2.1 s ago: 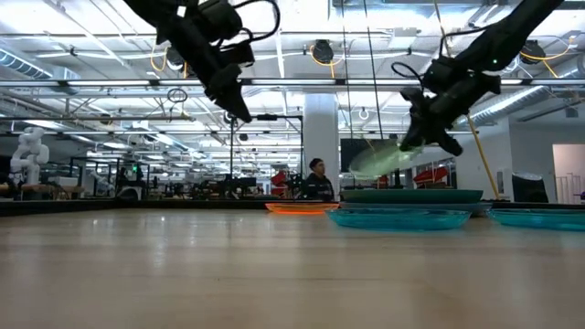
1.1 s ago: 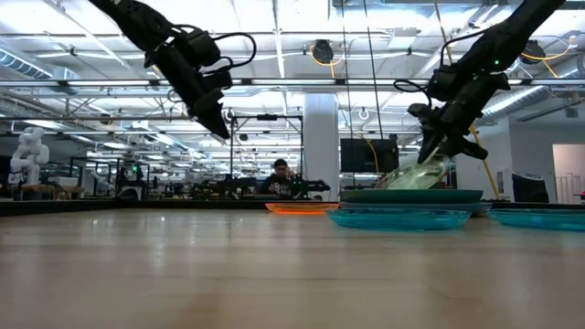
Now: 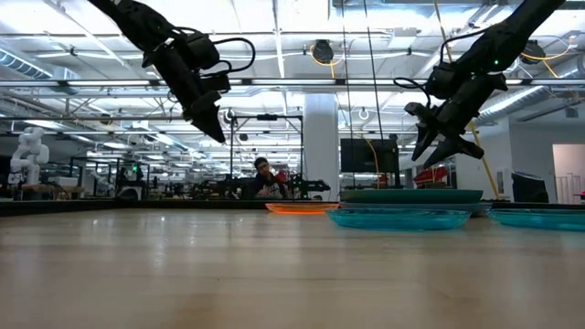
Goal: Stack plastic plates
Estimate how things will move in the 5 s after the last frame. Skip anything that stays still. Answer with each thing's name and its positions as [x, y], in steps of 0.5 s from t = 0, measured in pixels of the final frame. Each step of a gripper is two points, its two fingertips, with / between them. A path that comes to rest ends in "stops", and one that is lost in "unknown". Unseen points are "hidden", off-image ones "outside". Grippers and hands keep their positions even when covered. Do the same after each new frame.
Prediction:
translucent teal plate: [399, 218] [399, 218] [399, 218] [399, 218] [399, 218] [399, 218] [399, 218] [399, 218] [399, 218] [401, 207] [378, 195]
robot's left gripper: [222, 142]/[224, 141] [221, 143]/[222, 143] [217, 146]/[218, 145] [223, 143]/[224, 141] [232, 139]/[233, 137] [243, 132]/[244, 130] stops
robot's right gripper: [412, 161]/[422, 168] [388, 149]/[398, 157] [376, 124]/[385, 130] [360, 105]/[370, 116] [369, 81]/[380, 95] [381, 103]/[390, 119] [480, 188]/[462, 187] [453, 226]/[439, 218] [440, 237]/[430, 232] [429, 235]/[428, 235] [402, 185]/[402, 185]

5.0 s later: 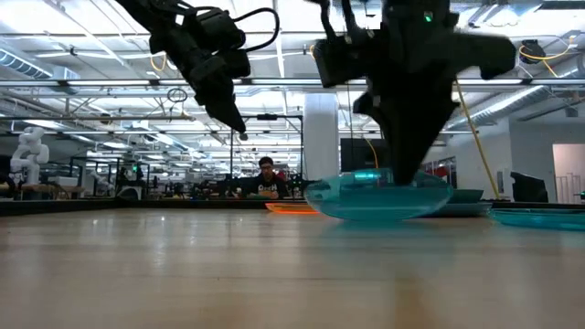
translucent teal plate: [378, 195] [376, 154] [376, 133] [368, 125] [369, 131] [383, 143] [397, 160] [403, 175] [404, 175] [404, 178] hidden
robot's left gripper: [243, 132]/[243, 129] [244, 121]/[243, 118] [234, 82]/[232, 78] [223, 85]/[220, 81] [204, 64]/[201, 59] [198, 59]/[195, 53] stops
robot's right gripper: [402, 185]/[402, 185] [395, 125]/[395, 125] [399, 106]/[399, 106] [373, 108]/[373, 108] [371, 118]/[371, 118] [388, 135]/[388, 135] [403, 149]/[403, 149] [409, 170]/[409, 170] [407, 170]/[407, 170] stops

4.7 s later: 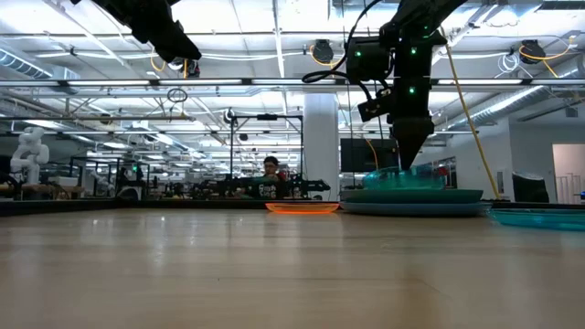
robot's left gripper: [199, 58]/[196, 53] [199, 58]/[196, 53] [199, 58]/[196, 53] [202, 75]/[201, 70] [225, 85]/[226, 80] [251, 141]/[255, 137] [249, 167]/[254, 164] [264, 181]/[269, 179] [263, 182]/[269, 180] stops
robot's right gripper: [406, 170]/[406, 169] [405, 171]/[405, 168] [393, 160]/[396, 160] [369, 145]/[368, 144] [365, 125]/[363, 122] [359, 88]/[360, 86] [364, 99]/[364, 97] [374, 96]/[374, 95] stops

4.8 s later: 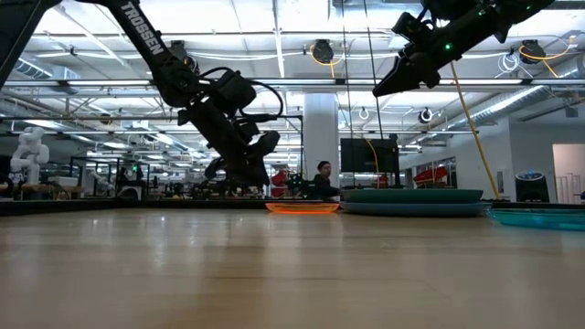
robot's left gripper: [264, 186]/[270, 183] [261, 189]/[267, 186] [247, 181]/[253, 179] [255, 191]/[261, 187] [263, 197]/[268, 194] [263, 197]/[268, 195] [260, 198]/[266, 196] [258, 199]/[263, 197] [248, 201]/[249, 201] [246, 202]/[258, 198] [257, 198]/[270, 192]

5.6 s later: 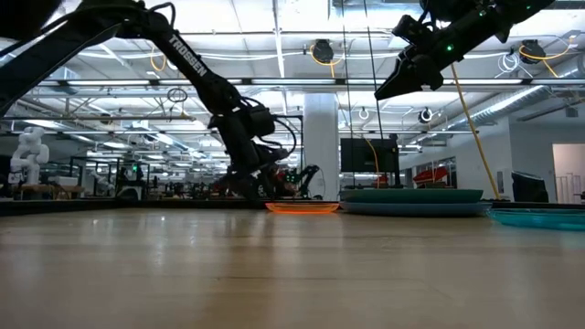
translucent orange plate: [303, 208] [303, 208] [303, 208] [302, 207] [300, 207] [293, 194] [314, 157] [337, 137] [358, 123] [383, 139] [399, 158]
robot's left gripper: [260, 207]/[274, 201] [264, 208]/[278, 202] [267, 209]/[278, 204] [268, 208]/[272, 207] [270, 207]/[270, 207] [267, 186]/[267, 186] [281, 152]/[281, 152] [313, 128]/[313, 128] [324, 131]/[324, 131] [346, 140]/[346, 140] [364, 155]/[364, 155]
robot's right gripper: [375, 98]/[375, 97] [375, 98]/[375, 97] [375, 98]/[375, 97] [375, 98]/[375, 97] [376, 99]/[375, 97] [376, 99]/[376, 97] [388, 96]/[388, 95] [408, 57]/[406, 61] [419, 33]/[415, 37] stops

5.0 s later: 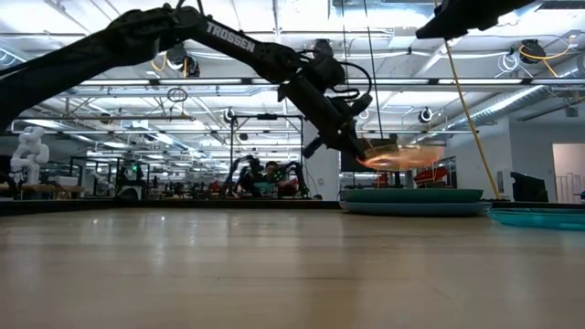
translucent orange plate: [399, 158] [395, 167] [391, 181] [389, 190] hidden hidden hidden hidden hidden hidden hidden
robot's left gripper: [364, 155]/[364, 155] [358, 165]/[358, 165] [355, 166]/[356, 165] [352, 166]/[358, 163] [343, 139]/[348, 137] [327, 131]/[330, 128] [290, 96]/[292, 92] [265, 100]/[266, 97] [267, 56]/[270, 53] [266, 58]/[268, 56] [258, 69]/[260, 68]
robot's right gripper: [422, 32]/[417, 35] [423, 34]/[417, 37] [424, 35]/[418, 39] [425, 38]/[420, 41] [421, 44]/[417, 48] [418, 65]/[417, 69] [397, 98]/[400, 103] [517, 167]/[521, 170] [543, 174]/[548, 174] [536, 196]/[531, 193] [520, 205]/[511, 203]

